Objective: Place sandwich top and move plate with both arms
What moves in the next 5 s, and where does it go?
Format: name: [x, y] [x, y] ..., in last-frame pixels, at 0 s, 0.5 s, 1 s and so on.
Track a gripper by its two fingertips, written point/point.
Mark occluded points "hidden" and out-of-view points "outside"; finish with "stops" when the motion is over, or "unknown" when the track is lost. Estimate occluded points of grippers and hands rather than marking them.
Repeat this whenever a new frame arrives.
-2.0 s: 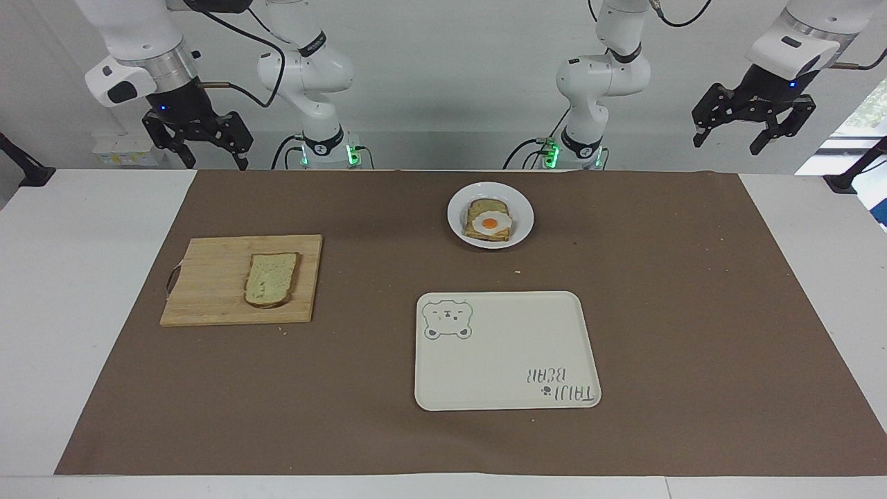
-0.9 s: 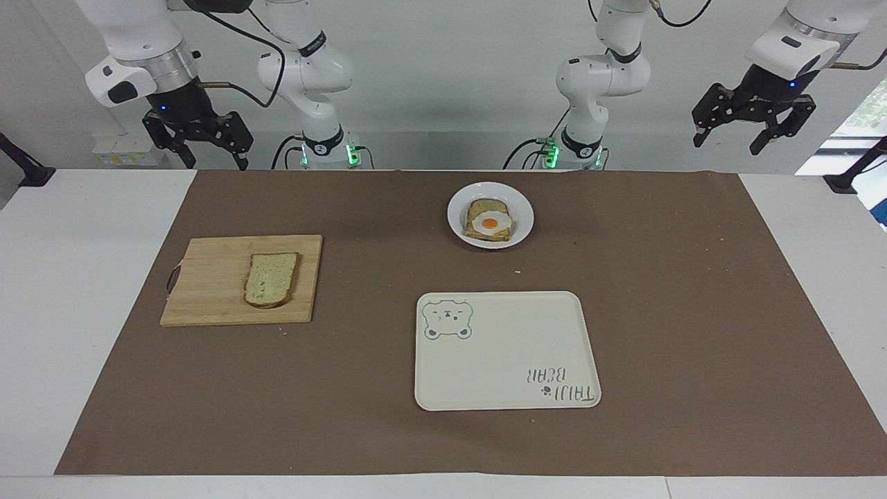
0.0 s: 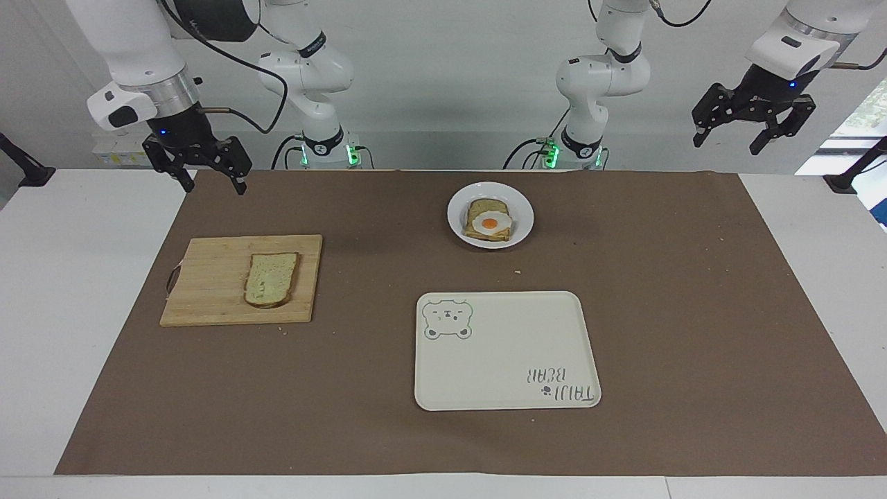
plain bread slice: [272, 279] [272, 279] [272, 279] [272, 279] [272, 279] [272, 279] [272, 279] [272, 279] [267, 280] [257, 267] [279, 252]
robot's right gripper: [192, 189]/[241, 192] [178, 212]/[225, 216] [169, 245]/[214, 246] [204, 268]/[244, 262] [225, 276]/[262, 270] [229, 278]/[263, 270] [246, 278]/[260, 275] [251, 278]/[255, 277] [245, 276]/[248, 276] [234, 261]/[237, 261] [244, 244]/[247, 242]

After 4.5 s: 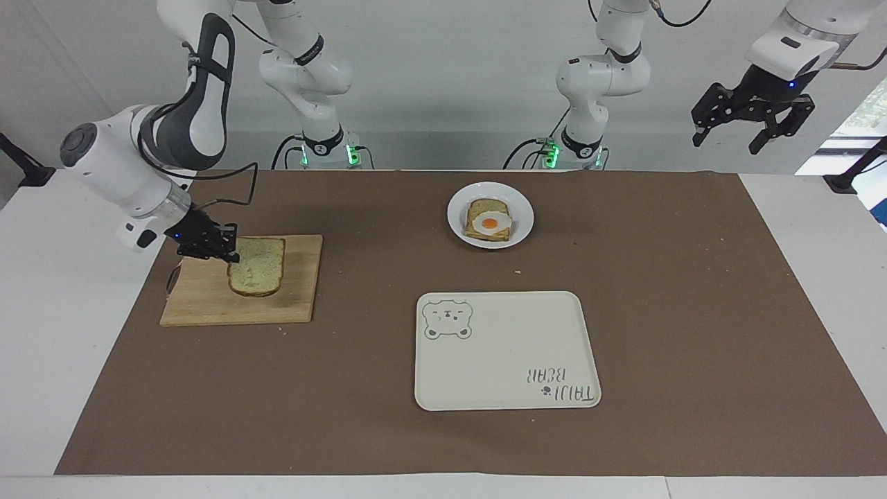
plain bread slice: [256, 266] [280, 251] [320, 237] [390, 229] [447, 224] [485, 219] [498, 224] stops
robot's left gripper: [699, 143]/[752, 149] [701, 143]/[753, 149] [705, 143]/[758, 148] [704, 144]/[756, 149] [694, 143]/[741, 152] [688, 141]/[733, 151] [687, 140]/[732, 150] [688, 140]/[732, 150] [686, 142]/[730, 152] [653, 167]/[690, 179] [607, 189]/[633, 206]
robot's right gripper: [234, 260]/[237, 260] [245, 243]/[248, 242] [290, 235]/[293, 234] [377, 223]/[380, 223] [422, 214]/[425, 213] [466, 212]/[468, 212] [479, 219]/[481, 218] [472, 220]/[484, 218] [460, 220]/[495, 213] [436, 215]/[473, 209] [387, 212]/[428, 209]

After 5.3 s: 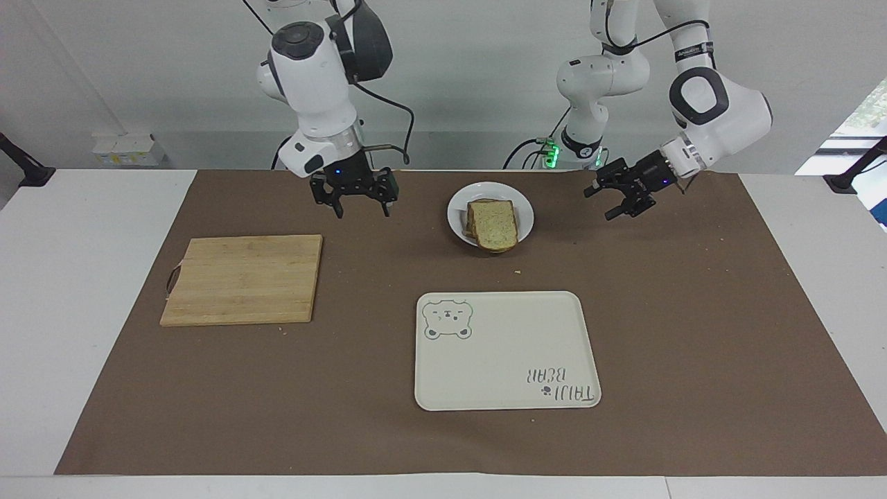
plain bread slice: [495, 226] [495, 226] [495, 226] [495, 226] [495, 226] [492, 224] [498, 231] [514, 244] [532, 284] [538, 325] [530, 354]
white round plate: [491, 215] [491, 215] [491, 215] [491, 215] [491, 215] [489, 214] [492, 222] [503, 236] [516, 274] [520, 314] [513, 342]
toast with fried egg: [488, 220] [488, 220] [488, 220] [488, 220] [488, 220] [487, 219] [490, 228] [502, 241] [515, 281] [519, 321] [512, 348]
robot's left gripper: [587, 196]/[607, 217] [563, 208]/[578, 229] [535, 218]/[547, 233] [527, 219]/[538, 232] [521, 217]/[529, 226] [519, 218]/[520, 219] [519, 222]/[519, 222] [537, 235]/[537, 236] [552, 270]/[553, 271] [558, 310]/[559, 311] [544, 326]/[544, 326]
robot's right gripper: [343, 215]/[386, 214] [281, 203]/[325, 204] [260, 191]/[306, 190] [212, 189]/[258, 189] [191, 184]/[237, 190] [177, 171]/[227, 177] [182, 168]/[233, 171] stops

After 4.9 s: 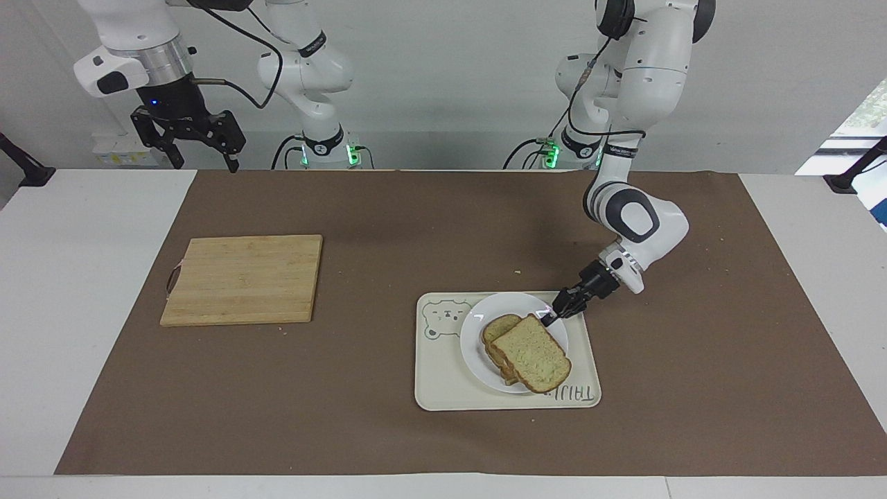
robot's left gripper: [545, 326]/[546, 326] [535, 325]/[540, 327] [555, 320]/[574, 328] [585, 321]/[614, 333] [640, 322]/[677, 337] [682, 297]/[730, 315] [717, 232]/[771, 248] [710, 153]/[763, 165] [697, 143]/[747, 152] [689, 141]/[741, 148] [688, 146]/[741, 152]

